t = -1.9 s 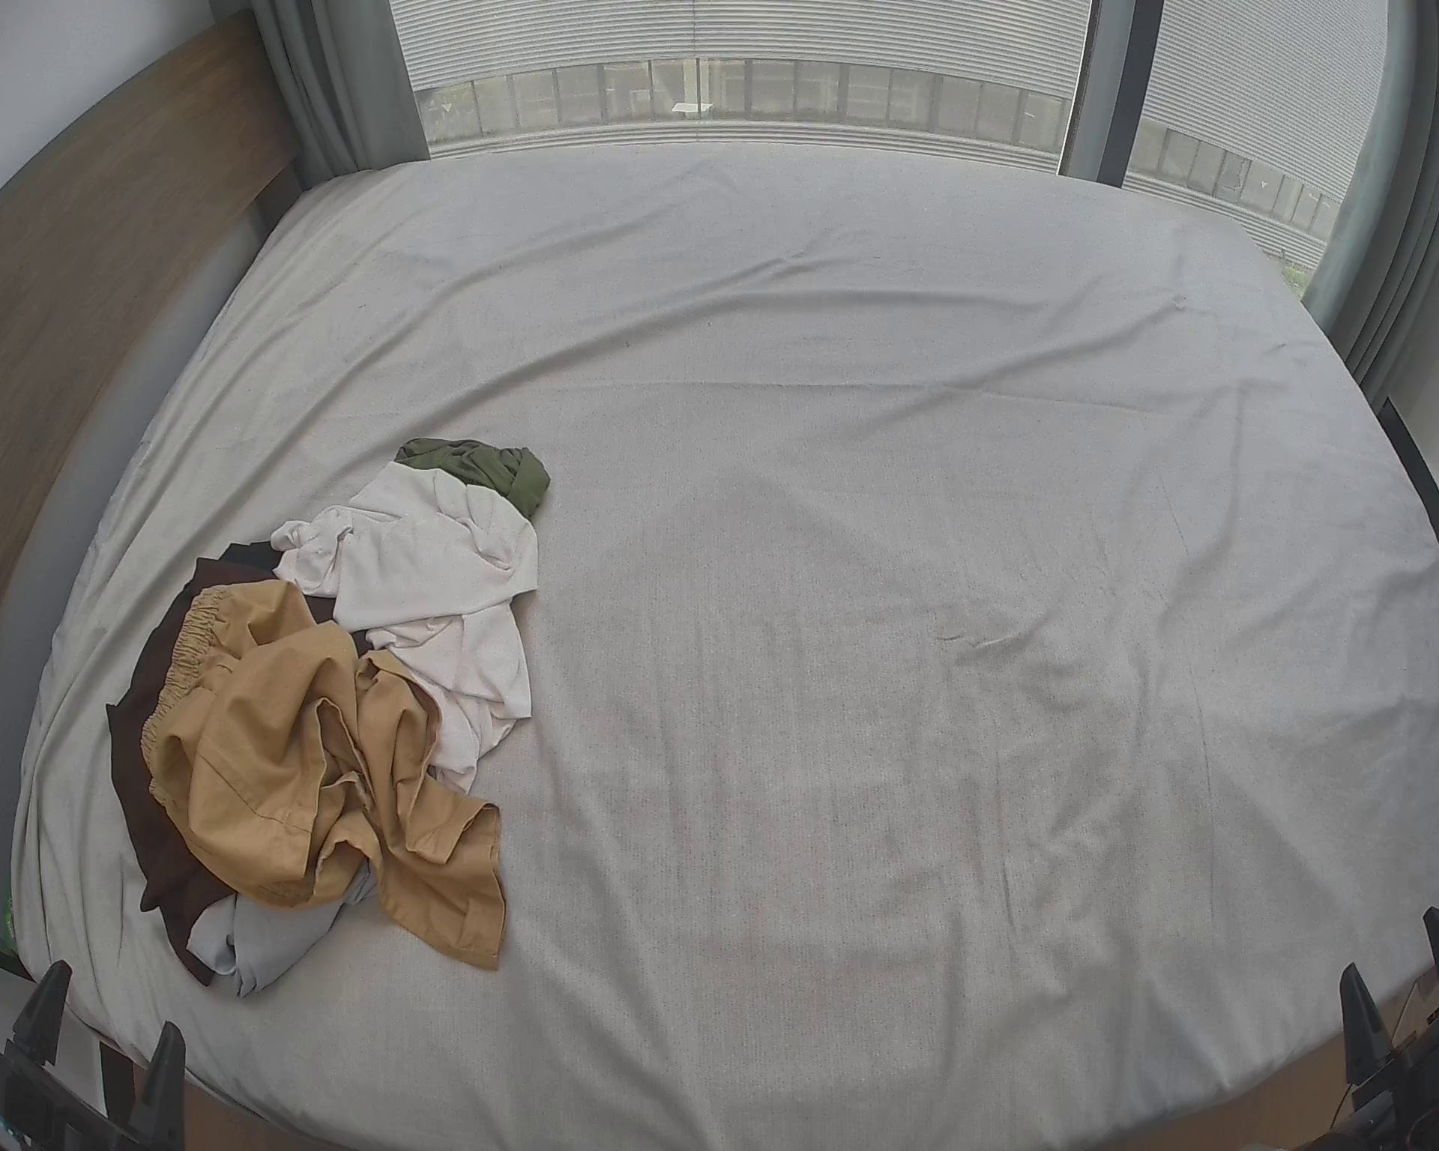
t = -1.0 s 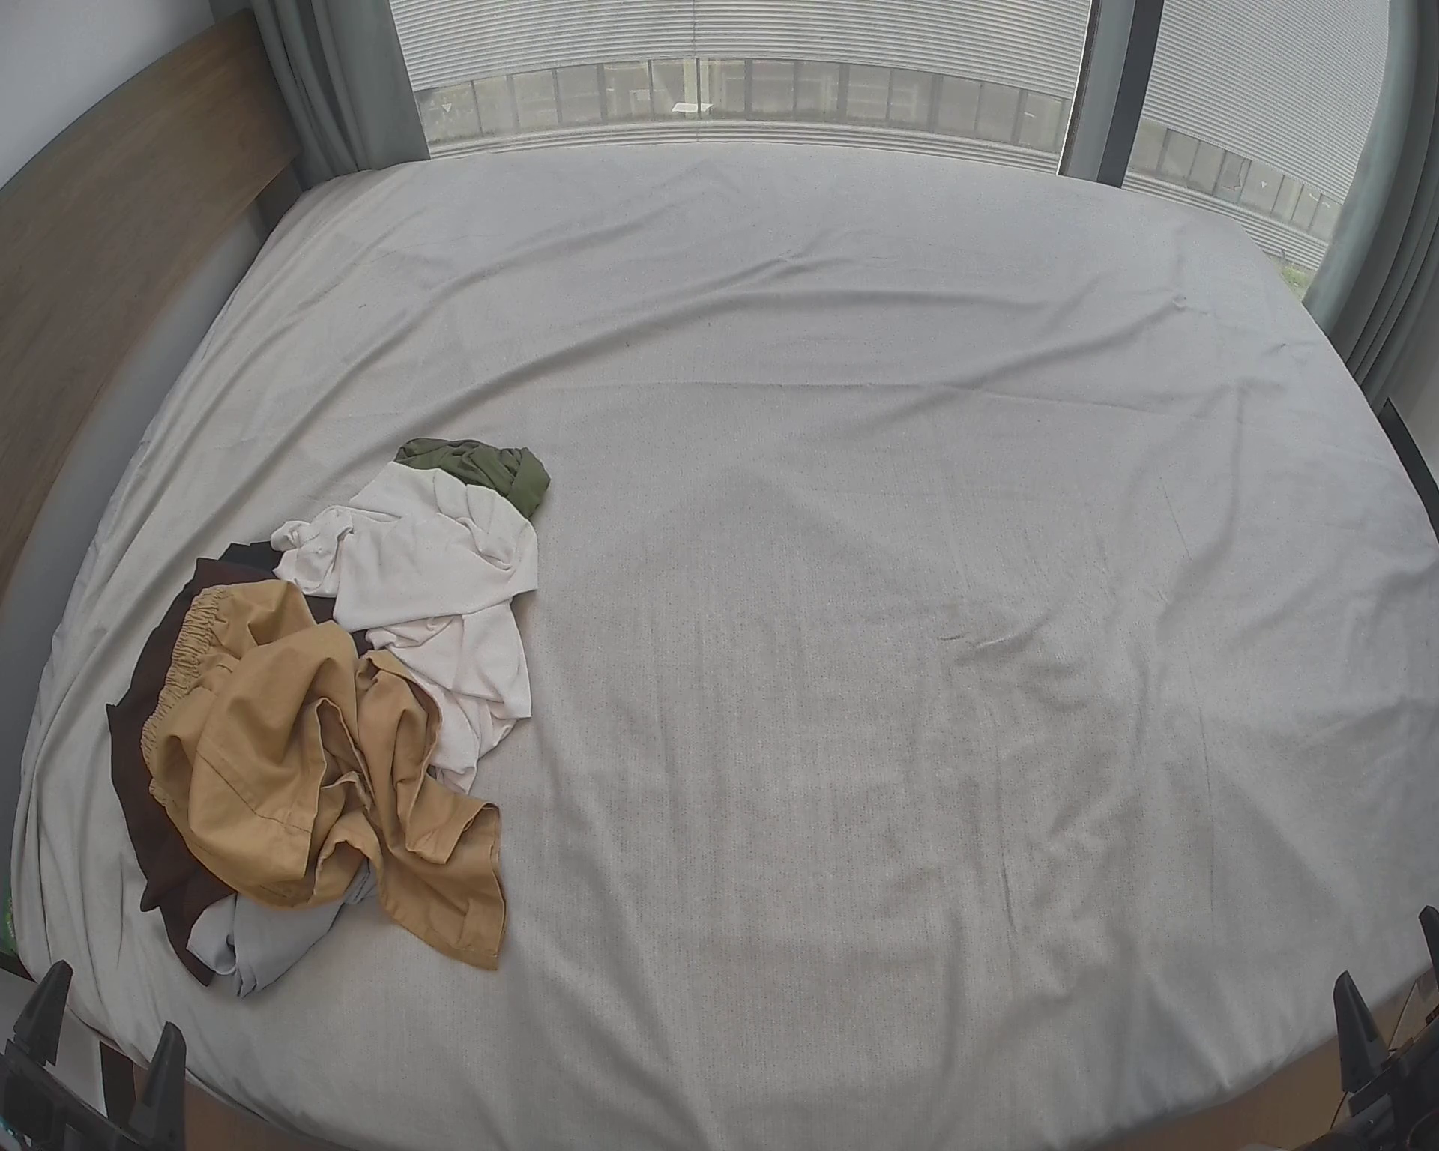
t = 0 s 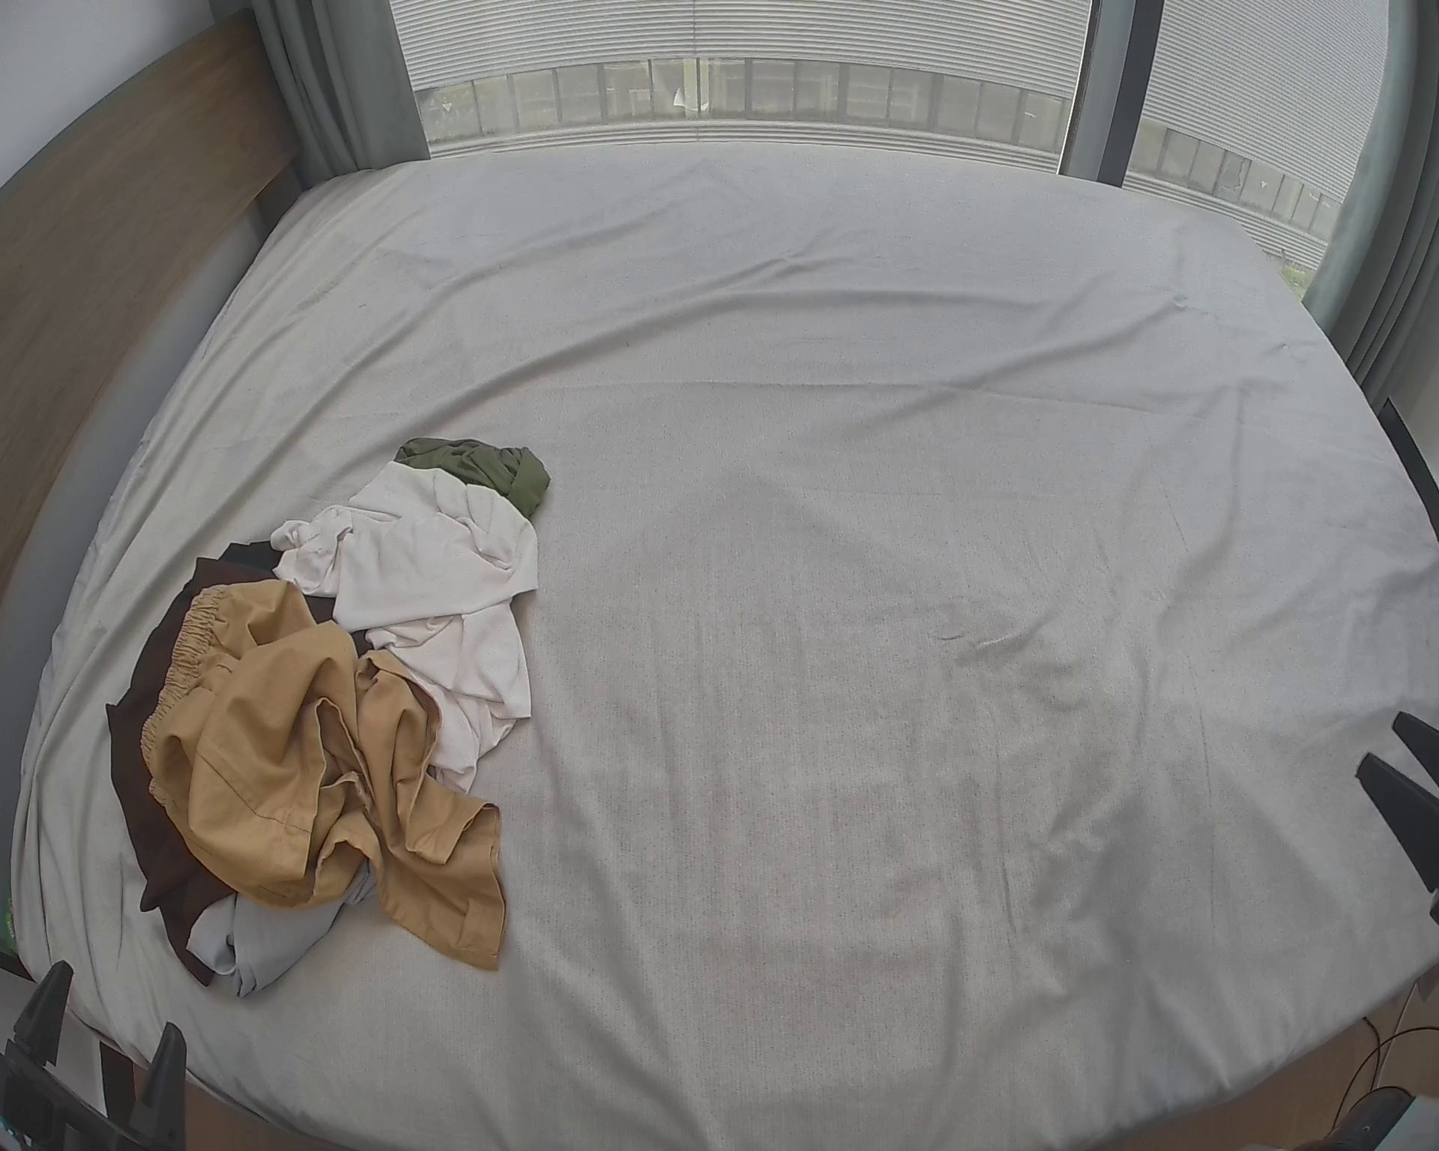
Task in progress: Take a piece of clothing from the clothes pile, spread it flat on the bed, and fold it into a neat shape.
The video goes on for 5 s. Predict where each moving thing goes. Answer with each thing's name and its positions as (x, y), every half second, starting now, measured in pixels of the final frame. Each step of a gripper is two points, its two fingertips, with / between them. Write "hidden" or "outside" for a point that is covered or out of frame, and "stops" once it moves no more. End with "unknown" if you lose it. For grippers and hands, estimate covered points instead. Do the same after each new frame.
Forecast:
robot's right gripper: (1367, 742)/(1397, 705) (1172, 669)/(1218, 667) (949, 668)/(1023, 665) (731, 757)/(830, 735) (591, 832)/(697, 795) (493, 887)/(600, 852) (447, 929)/(552, 902) (416, 937)/(520, 919) (405, 928)/(507, 914) (453, 920)/(475, 918) (497, 923)/(503, 923)

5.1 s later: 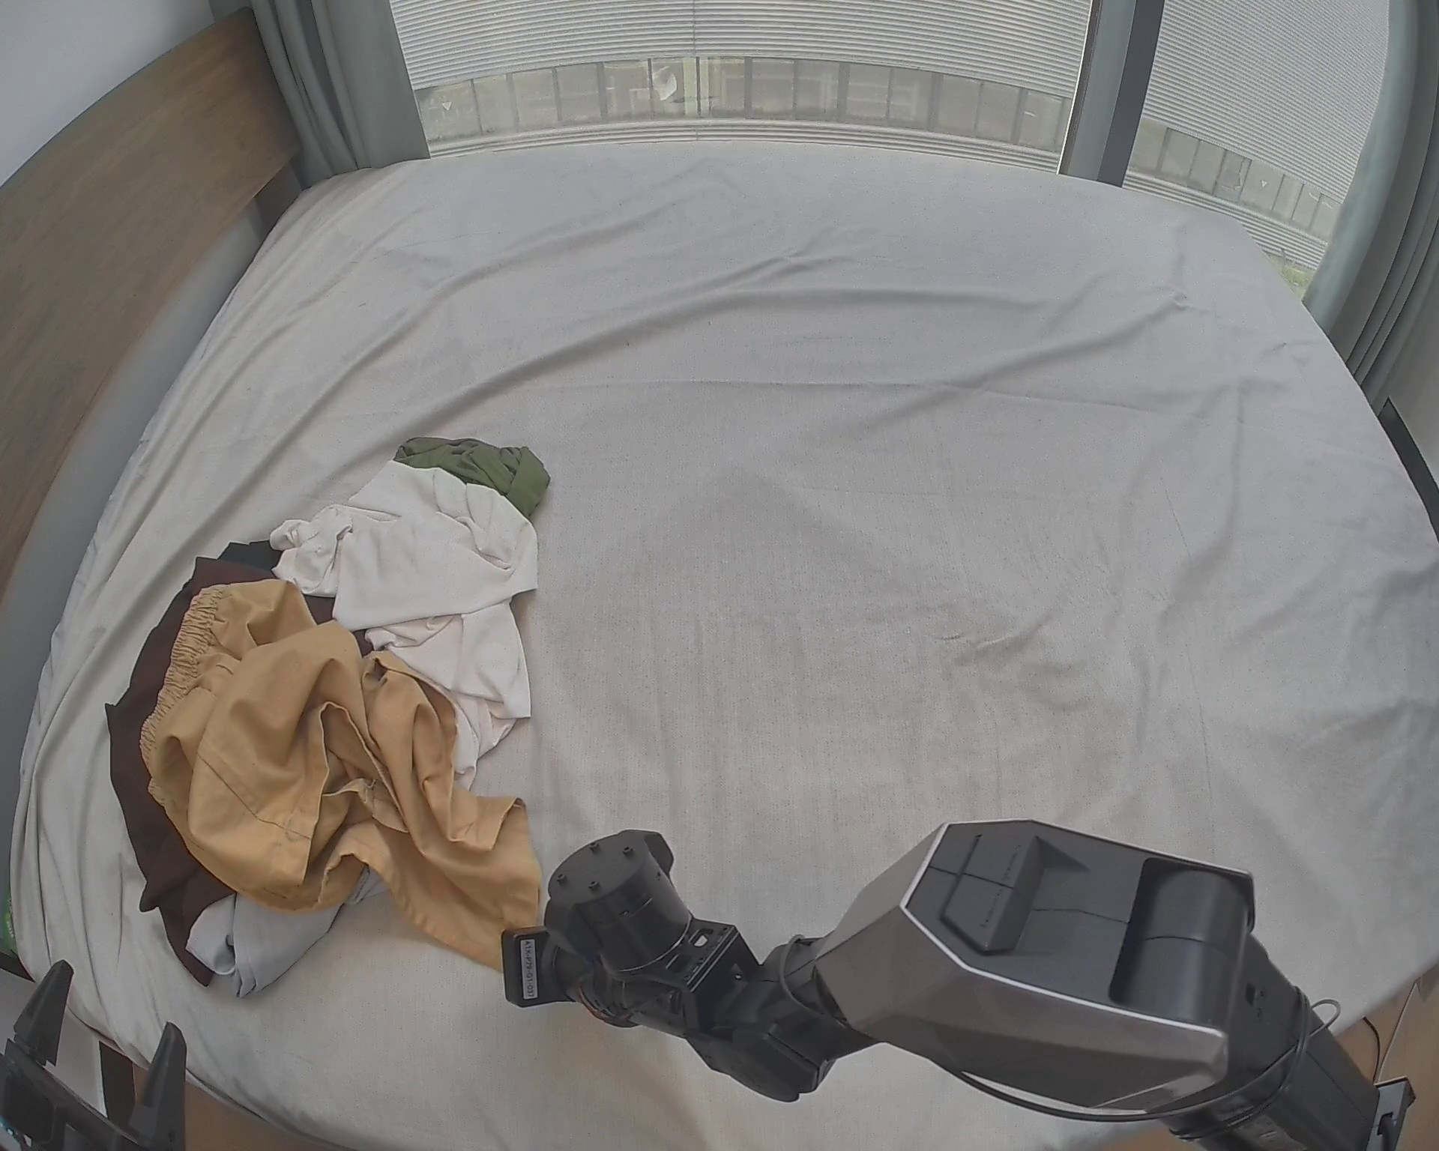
tan drawstring shorts: (326, 771) (352, 782) (388, 790) (437, 798) (510, 818) (570, 833) (626, 846) (664, 852) stops
robot's right gripper: (512, 927)/(517, 926) (611, 907)/(617, 907) (699, 878)/(705, 878) (761, 874)/(767, 874) (850, 861)/(855, 862) (922, 860)/(928, 860) (982, 870)/(987, 870) (1023, 889)/(1028, 889) (1054, 889)/(1058, 889) (997, 875)/(1077, 876) (960, 897)/(1008, 895)

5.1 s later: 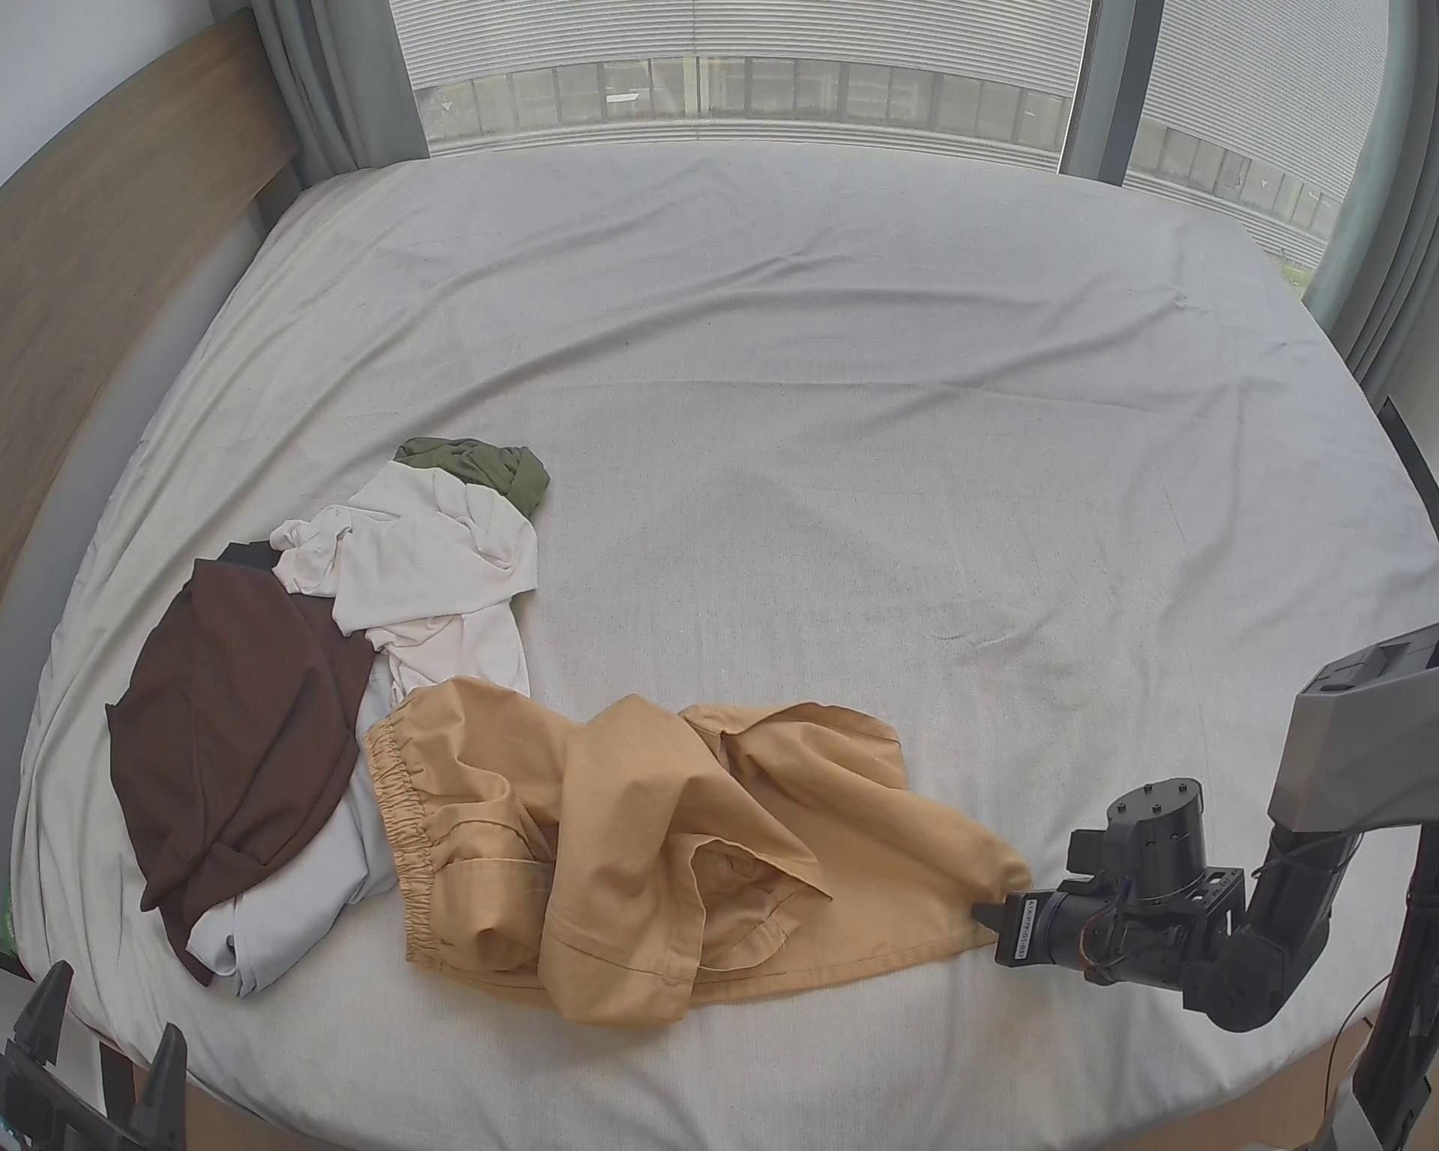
tan drawstring shorts: (670, 854) (675, 856) (677, 856) (677, 856) (682, 858) (709, 864) (735, 871) (751, 875) stops
robot's left gripper: (68, 963)/(171, 1026) (68, 963)/(171, 1026) (68, 963)/(171, 1026) (69, 963)/(172, 1026) (68, 963)/(171, 1026) (68, 963)/(171, 1026) (68, 963)/(171, 1026) (69, 963)/(172, 1027) (51, 944)/(153, 1014) (25, 880)/(108, 1000) (184, 808)/(230, 894)
robot's right gripper: (981, 902)/(996, 901) (1034, 906)/(1039, 906) (1046, 906)/(1051, 905) (957, 887)/(1045, 887) (976, 896)/(995, 896) (1027, 895)/(1033, 895) (1062, 916)/(1067, 916) (1033, 889)/(1103, 888) (1017, 816)/(1099, 803) (923, 846)/(1007, 805) (790, 852)/(877, 820)

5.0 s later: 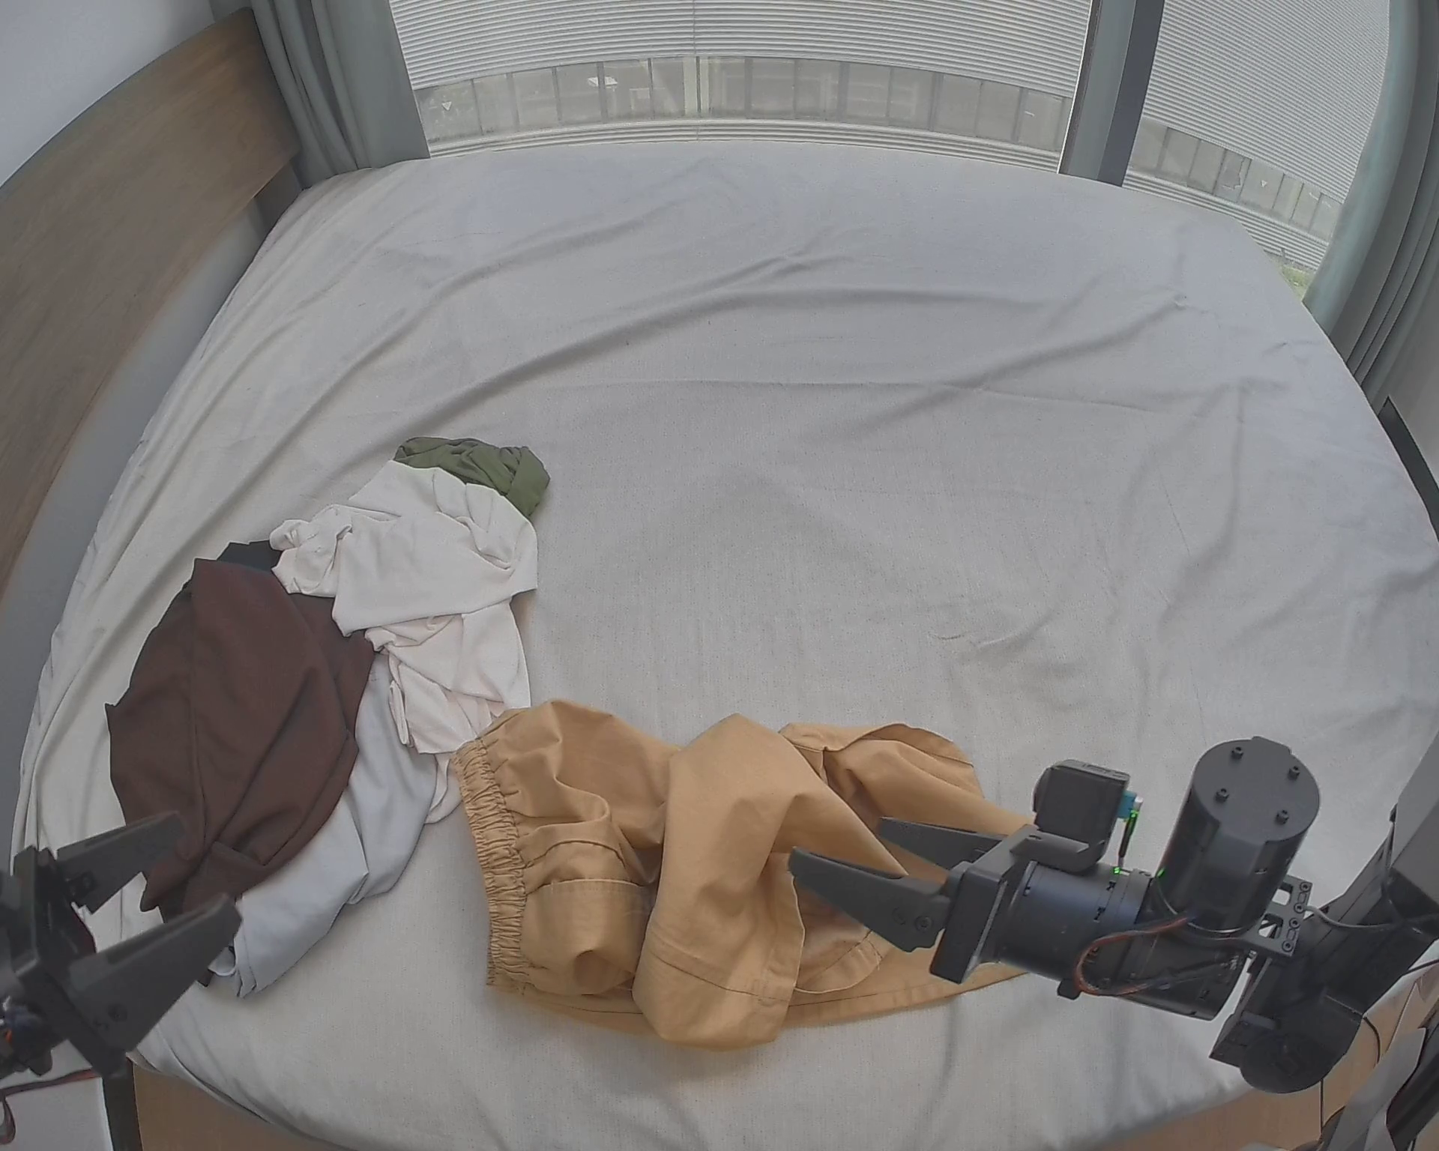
robot's left gripper: (184, 808)/(230, 894) (328, 777)/(395, 805) (381, 842)/(450, 854) (427, 840)/(493, 835) (473, 851)/(535, 836) (523, 877)/(579, 856) (548, 878)/(604, 856) (572, 861)/(627, 838) (588, 866)/(637, 847) (591, 817)/(594, 816) (586, 797)/(590, 795)
robot's right gripper: (790, 852)/(877, 820) (753, 893)/(845, 860) (744, 914)/(838, 883) (746, 917)/(839, 887) (745, 916)/(838, 886) (742, 920)/(836, 889) (741, 920)/(834, 888) (740, 921)/(834, 889) (740, 919)/(834, 887) (744, 927)/(838, 895) (727, 917)/(823, 888)

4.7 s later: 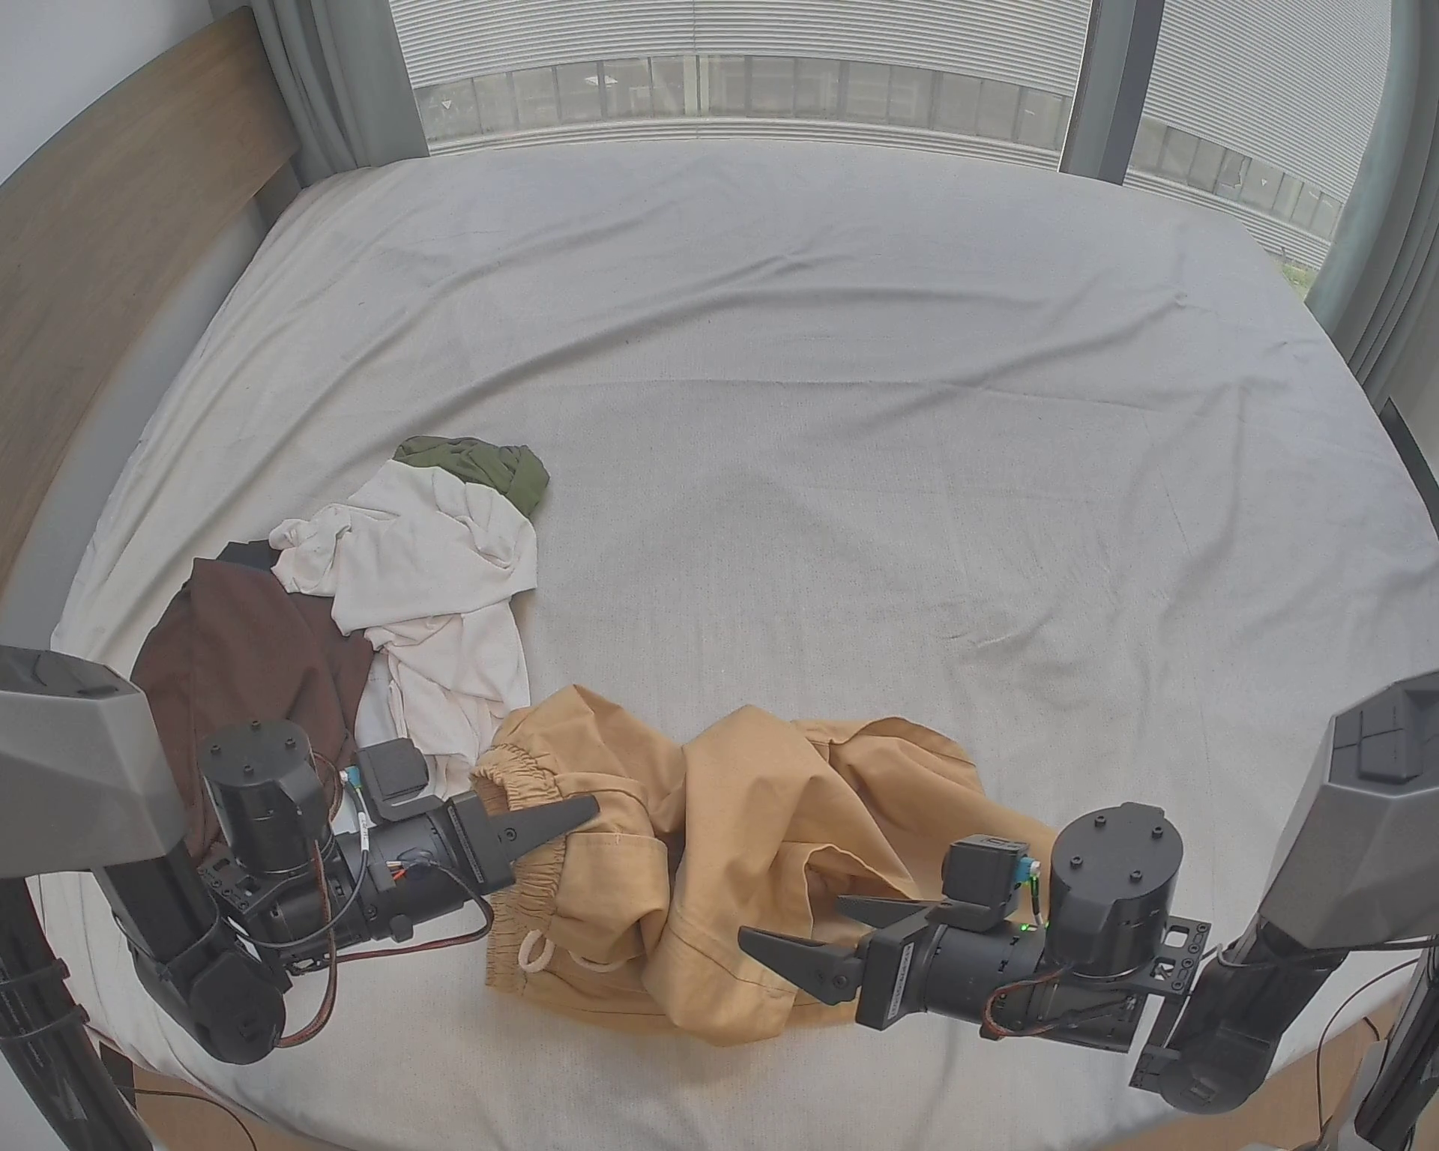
robot's right gripper: (741, 926)/(836, 895) (740, 909)/(822, 886) (788, 880)/(791, 879) (847, 876)/(862, 872) (735, 919)/(827, 892) (766, 892)/(770, 891) (818, 849)/(822, 848) (953, 736)/(955, 736) (936, 744)/(938, 745) (923, 790)/(952, 809) (890, 857)/(920, 864)

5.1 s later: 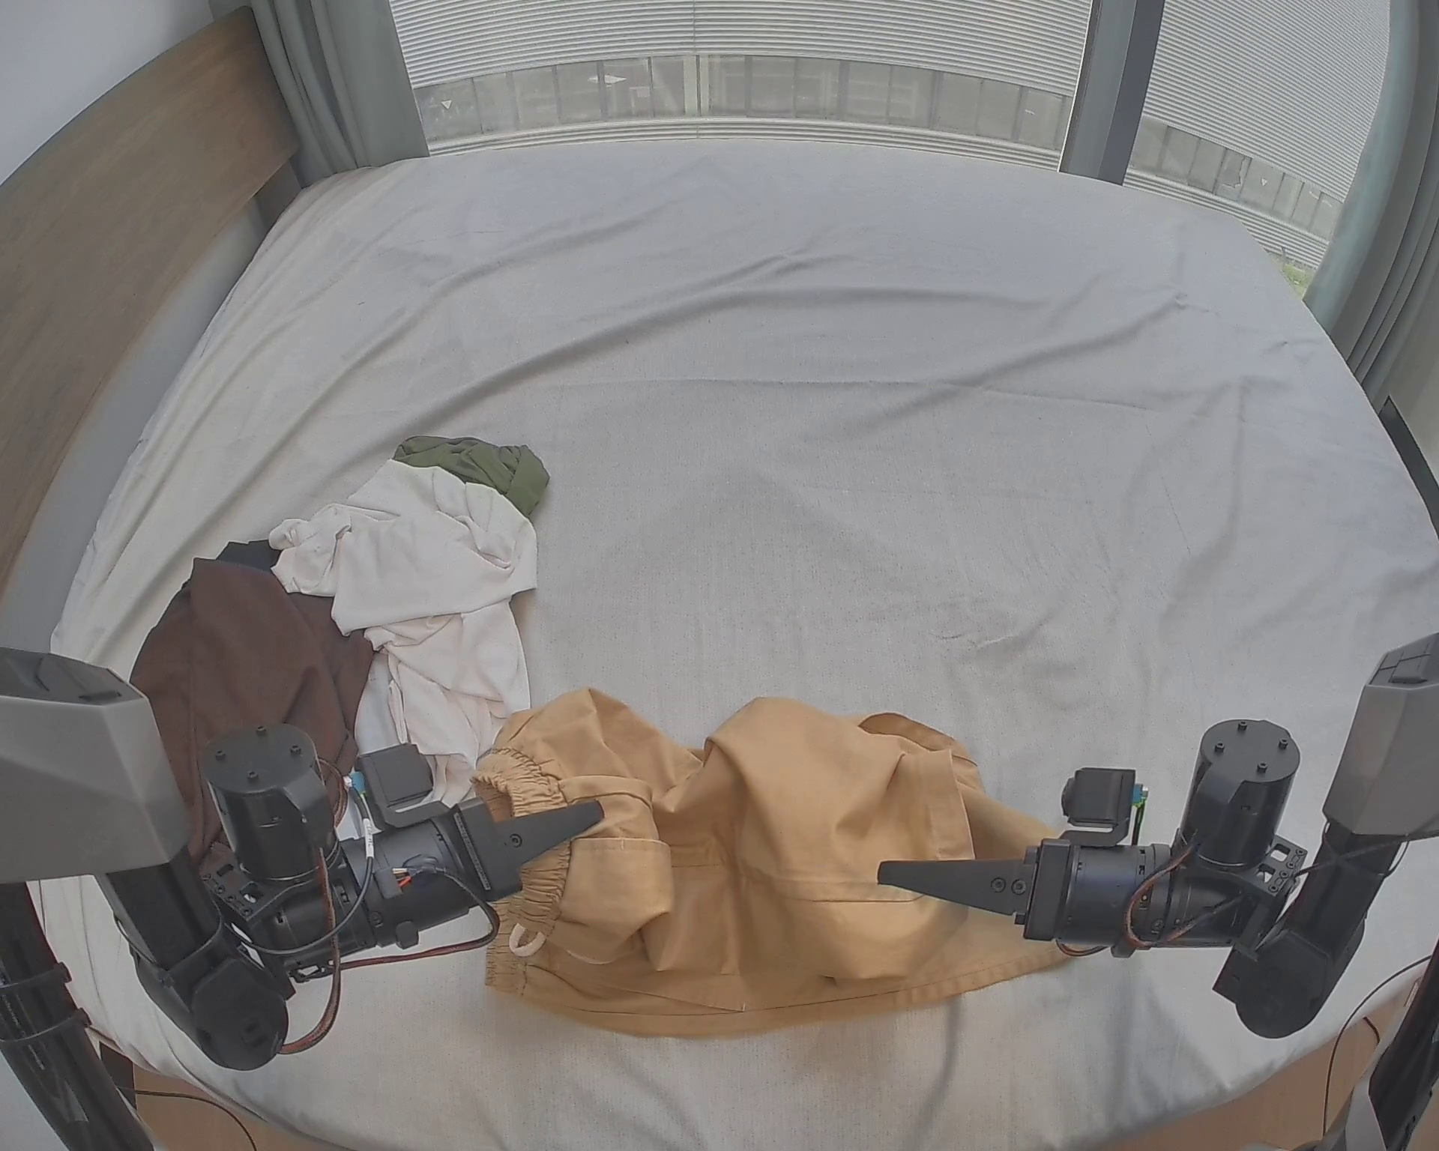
tan drawstring shorts: (767, 861) (767, 861) (767, 861) (767, 855) (770, 833) (774, 814) (777, 799) (783, 783) (788, 773) stops
robot's left gripper: (594, 810)/(597, 809) (593, 808)/(596, 806) (593, 805)/(596, 803) (569, 734)/(572, 733) (539, 689)/(542, 687) (500, 671)/(503, 670) (469, 638)/(471, 636) (460, 633)/(463, 632) (459, 637)/(461, 635) (458, 639)/(461, 638) (453, 628)/(455, 626)
robot's right gripper: (882, 868)/(912, 871) (858, 911)/(890, 899) (883, 891)/(884, 890) (948, 794)/(948, 793) (1011, 690)/(1011, 690) (1052, 626)/(1052, 626) (1083, 588)/(1083, 589) (1118, 563)/(1118, 564) (1142, 543)/(1142, 544) stops

